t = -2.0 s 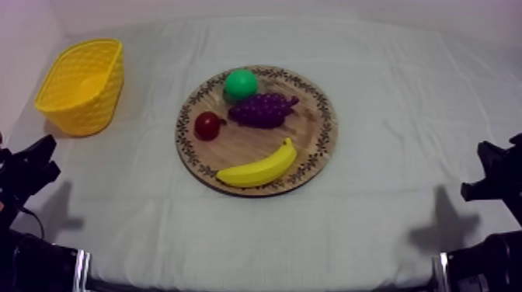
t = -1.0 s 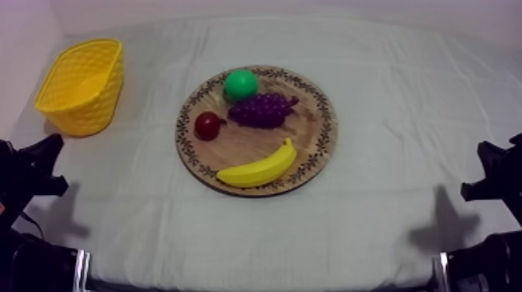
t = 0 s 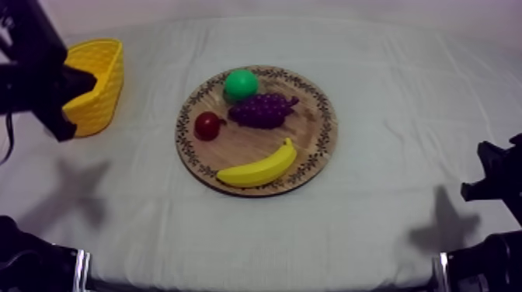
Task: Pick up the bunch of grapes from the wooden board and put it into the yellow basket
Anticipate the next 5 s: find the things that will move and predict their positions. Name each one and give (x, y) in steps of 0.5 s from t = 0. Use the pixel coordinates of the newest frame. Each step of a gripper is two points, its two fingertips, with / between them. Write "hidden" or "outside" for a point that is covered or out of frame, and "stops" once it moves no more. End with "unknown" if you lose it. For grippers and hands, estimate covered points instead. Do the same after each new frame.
robot's left gripper: (90, 92)/(90, 92) (152, 49)/(152, 49) (221, 51)/(221, 51) (257, 60)/(257, 60) (251, 59)/(259, 74) (247, 62)/(264, 97) (241, 55)/(262, 100) (246, 67)/(266, 110) (253, 86)/(271, 126) (253, 91)/(270, 128) (254, 96)/(269, 123)

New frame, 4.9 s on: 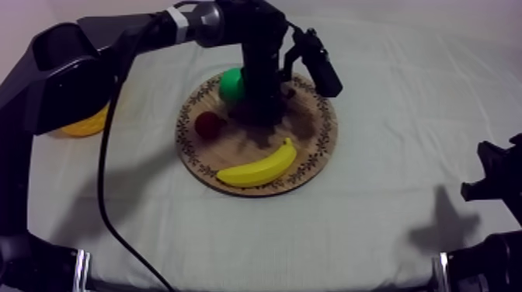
purple grape bunch: (260, 108) (263, 95) (262, 71) (233, 35) (158, 11) (78, 18) (71, 39) (72, 60) (82, 74) (89, 80) (92, 84)
robot's left gripper: (254, 95)/(269, 123) (256, 91)/(271, 119) (255, 55)/(272, 86) (227, 29)/(248, 58) (146, 2)/(173, 16) (65, 20)/(93, 21) (41, 40)/(67, 38) (61, 62)/(88, 62) (66, 77)/(96, 74) (61, 70)/(96, 66) (54, 48)/(76, 44)

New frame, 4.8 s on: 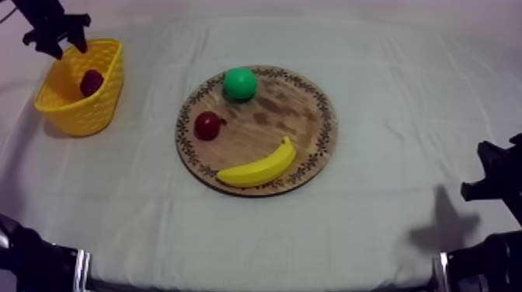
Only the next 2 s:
robot's left gripper: (58, 57)/(85, 52) (40, 49)/(55, 47) (32, 76)/(33, 76) (44, 139)/(44, 139) (46, 152)/(46, 152)

